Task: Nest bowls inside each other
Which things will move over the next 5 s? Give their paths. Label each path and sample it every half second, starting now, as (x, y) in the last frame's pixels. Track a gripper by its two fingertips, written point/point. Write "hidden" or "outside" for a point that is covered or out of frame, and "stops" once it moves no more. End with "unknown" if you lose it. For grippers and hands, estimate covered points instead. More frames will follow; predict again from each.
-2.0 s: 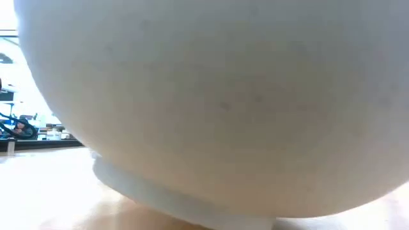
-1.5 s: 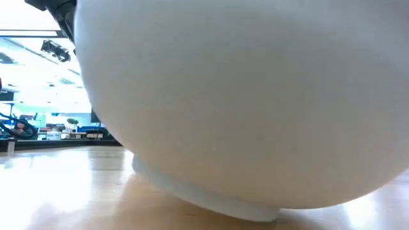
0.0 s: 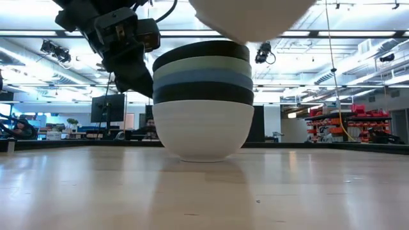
white bowl: (254, 3) (219, 2) (218, 23) (214, 48) (210, 56) (216, 41) (219, 31) (215, 59) (215, 62) stops
white ribbed bowl: (203, 130) (208, 130) (209, 130) (210, 130) (211, 130) (210, 130) (210, 130) (213, 130) stops
black bowl: (203, 112) (209, 112) (210, 112) (211, 112) (211, 113) (210, 113) (210, 113) (213, 112) stops
blue bowl: (203, 99) (208, 99) (209, 99) (210, 100) (211, 101) (210, 102) (210, 102) (213, 100) stops
green bowl: (203, 86) (208, 86) (209, 86) (210, 87) (211, 89) (210, 89) (210, 89) (213, 87) stops
black bowl: (202, 72) (208, 72) (208, 74) (210, 76) (211, 78) (211, 79) (211, 79) (214, 75) stops
left gripper: (156, 100)/(159, 98) (162, 96)/(164, 95) (156, 105)/(159, 103) (153, 111)/(156, 109) (154, 112)/(157, 111) (153, 113)/(157, 111) (151, 115)/(155, 113) (150, 116)/(153, 114) (150, 116)/(153, 114) (150, 117)/(153, 115) (146, 119)/(150, 117)
right gripper: outside (248, 5)/(256, 10) (245, 28)/(252, 33) (240, 53)/(247, 57) (235, 59)/(242, 63) (240, 39)/(247, 43) (239, 36)/(246, 39) (236, 59)/(243, 61) (233, 58)/(247, 61) (232, 54)/(250, 56) (234, 36)/(249, 36)

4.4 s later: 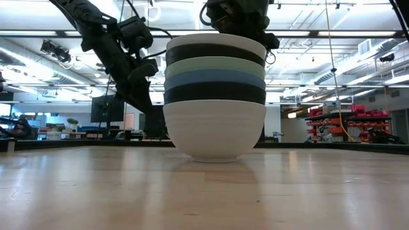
left gripper: (150, 116)/(153, 114) (149, 118)/(152, 116) (137, 123)/(141, 121) (142, 87)/(146, 85) (135, 41)/(139, 38) (127, 19)/(130, 16) outside outside outside outside outside
right gripper: (231, 57)/(249, 60) (234, 42)/(252, 41) (235, 13)/(240, 16) outside outside outside outside outside outside outside outside

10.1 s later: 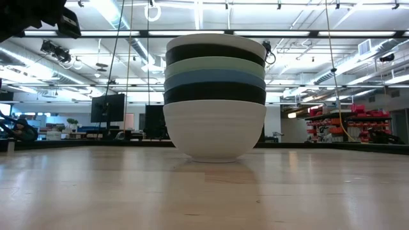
right gripper: outside outside outside outside outside outside outside outside (373, 1)/(377, 0) (341, 9)/(344, 5) (321, 31)/(323, 28)

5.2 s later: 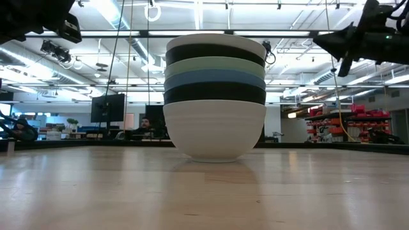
left gripper: (54, 30)/(58, 29) (92, 24)/(95, 27) (101, 31)/(103, 34) (101, 47)/(104, 50) (91, 47)/(93, 49) (90, 47)/(92, 49) (91, 48)/(94, 50) (93, 49)/(95, 51) stops
right gripper: (313, 40)/(315, 38) (309, 62)/(311, 59) (309, 76)/(311, 73) (308, 84)/(309, 81) (306, 94)/(308, 91) (305, 89)/(307, 86) (304, 80)/(305, 78) (303, 74)/(305, 71) (305, 74)/(306, 71) (306, 74)/(308, 72) (307, 77)/(308, 75)

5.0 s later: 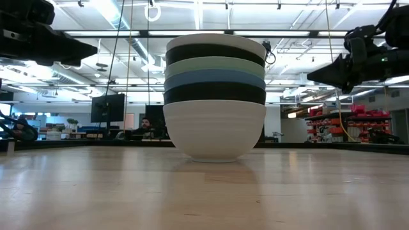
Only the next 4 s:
left gripper: (95, 49)/(98, 51) (94, 49)/(96, 50) (69, 42)/(81, 40) (67, 42)/(80, 40) stops

